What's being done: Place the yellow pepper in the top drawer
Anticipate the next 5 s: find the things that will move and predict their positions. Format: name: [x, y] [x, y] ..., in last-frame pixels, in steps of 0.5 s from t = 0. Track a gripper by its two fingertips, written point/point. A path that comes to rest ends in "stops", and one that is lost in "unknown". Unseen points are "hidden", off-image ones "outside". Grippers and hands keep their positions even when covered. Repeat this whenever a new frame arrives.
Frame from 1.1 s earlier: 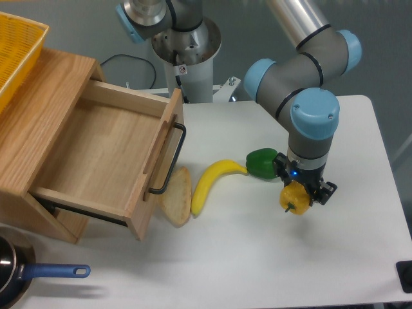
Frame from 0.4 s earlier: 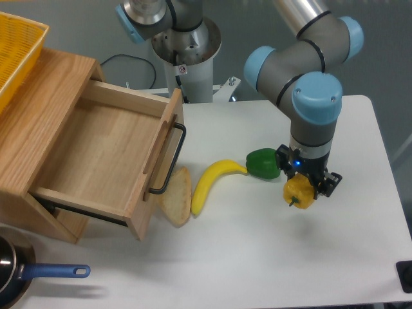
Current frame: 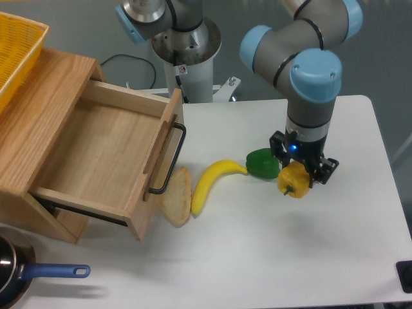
yellow bell pepper: [295, 178] [261, 159] [228, 142] [205, 136] [160, 133] [126, 133] [108, 134] [102, 135] [105, 139] [106, 143] [110, 146]
gripper: [312, 181]/[296, 172] [276, 162]/[259, 154] [240, 147]/[222, 139] [225, 143]/[206, 135] [172, 141]/[153, 132] [138, 144]/[119, 134] [120, 144]/[102, 134] [117, 145]/[101, 136] [120, 149]/[104, 139] [120, 153]/[105, 144] [125, 154]/[111, 145]

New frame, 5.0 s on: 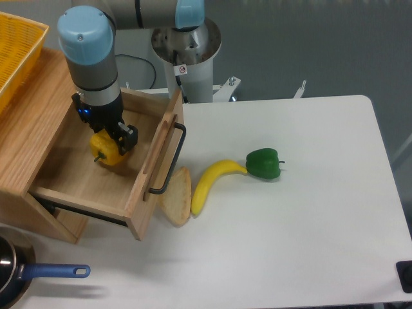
gripper: [125, 154]/[111, 145] [129, 157]/[104, 141] [130, 158]/[100, 139] [130, 160]/[97, 140] [139, 162]/[102, 141] [158, 161]/[117, 139] [187, 162]/[143, 143] [217, 171]/[178, 152] [247, 169]/[216, 147] [262, 165]/[233, 141] [274, 168]/[246, 144]

